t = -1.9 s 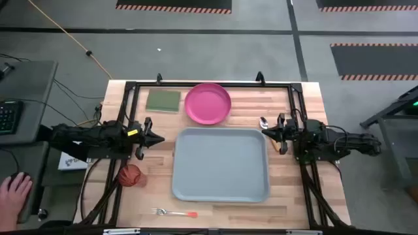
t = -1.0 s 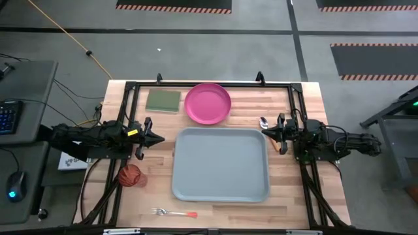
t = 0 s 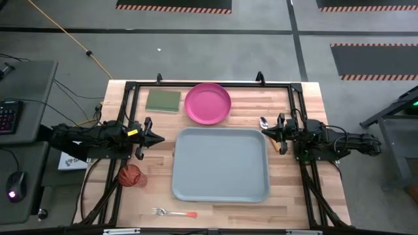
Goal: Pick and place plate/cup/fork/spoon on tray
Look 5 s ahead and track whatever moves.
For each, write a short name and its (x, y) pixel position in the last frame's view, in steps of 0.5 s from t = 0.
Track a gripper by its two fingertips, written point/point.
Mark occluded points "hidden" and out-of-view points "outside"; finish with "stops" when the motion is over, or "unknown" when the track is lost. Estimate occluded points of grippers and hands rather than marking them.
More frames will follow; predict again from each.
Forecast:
robot's right gripper: (262, 131)/(262, 131) (262, 131)/(262, 131) (262, 131)/(262, 131) (262, 131)/(262, 131) (262, 131)/(262, 131) (262, 131)/(262, 131) (262, 131)/(262, 131) (262, 131)/(262, 131) (269, 111)/(269, 111) (243, 101)/(250, 98) (226, 103)/(234, 100)

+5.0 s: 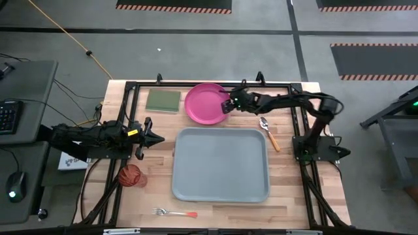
pink plate: (208, 103) (208, 103) (216, 120) (223, 138) (231, 155) (230, 162) (230, 169) stops
robot's right gripper: (226, 103)/(234, 100) (226, 103)/(233, 101) (231, 103)/(231, 102) (236, 89)/(236, 89) (239, 129)/(239, 129) (236, 143)/(236, 143) (238, 148)/(238, 148) (238, 149)/(238, 149) (238, 147)/(241, 141) (237, 129)/(241, 122) (244, 127)/(248, 121)

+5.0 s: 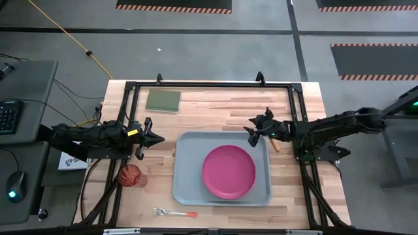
red translucent cup: (132, 176) (132, 176) (132, 176) (132, 176) (132, 176) (132, 176) (132, 176) (132, 176) (131, 176) (131, 176) (157, 155)
robot's left gripper: (164, 140)/(164, 140) (164, 139)/(164, 139) (161, 126)/(161, 129) (166, 134)/(163, 146) (153, 155)/(150, 167) (139, 156)/(135, 168) (138, 160)/(134, 172) (137, 162)/(133, 174) (137, 164)/(133, 175) (135, 169)/(134, 171) (156, 141)/(156, 142)

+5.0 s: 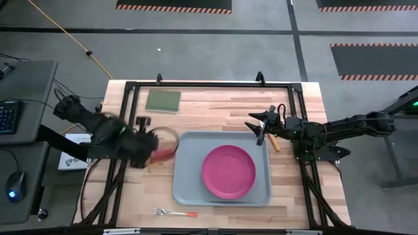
red translucent cup: (157, 155) (176, 141) (183, 143) (185, 144) stops
robot's left gripper: (156, 141)/(156, 142) (178, 129)/(178, 129) (187, 132)/(187, 132) (188, 135)/(188, 135) (188, 131)/(187, 136) (193, 118)/(190, 127) (197, 108)/(197, 116) (186, 119)/(186, 119) (178, 127)/(178, 127) stops
robot's right gripper: (245, 122)/(248, 115) (245, 122)/(248, 115) (245, 122)/(248, 115) (245, 123)/(248, 115) (245, 123)/(248, 115) (245, 123)/(248, 115) (245, 123)/(248, 116) (243, 129)/(244, 123) (241, 162)/(241, 162) (249, 173)/(249, 173) (250, 172)/(250, 172)

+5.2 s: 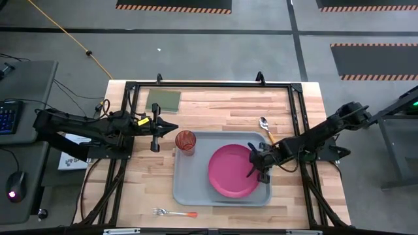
robot's right gripper: (254, 168)/(254, 168) (250, 160)/(250, 160) (266, 130)/(268, 129) (268, 132)/(275, 128) (266, 132)/(273, 128) (264, 131)/(270, 127) (264, 131)/(271, 127) (264, 130)/(271, 126) (267, 132)/(275, 129) (268, 137)/(276, 133) (268, 139)/(275, 135)

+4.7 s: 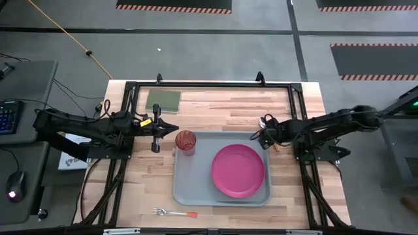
spoon with orange handle: (270, 134) (270, 134) (269, 134) (271, 128) (263, 122) (248, 125) (230, 140) (220, 142) (217, 140) (216, 143) (214, 146)
robot's right gripper: (268, 137)/(275, 134) (268, 139)/(275, 135) (270, 138)/(272, 137) (272, 134)/(273, 134) (263, 126)/(264, 126) (247, 131)/(248, 131) (229, 152)/(230, 152) (218, 147)/(219, 145) (218, 146)/(219, 145) (217, 147)/(218, 146) (214, 151)/(215, 149)

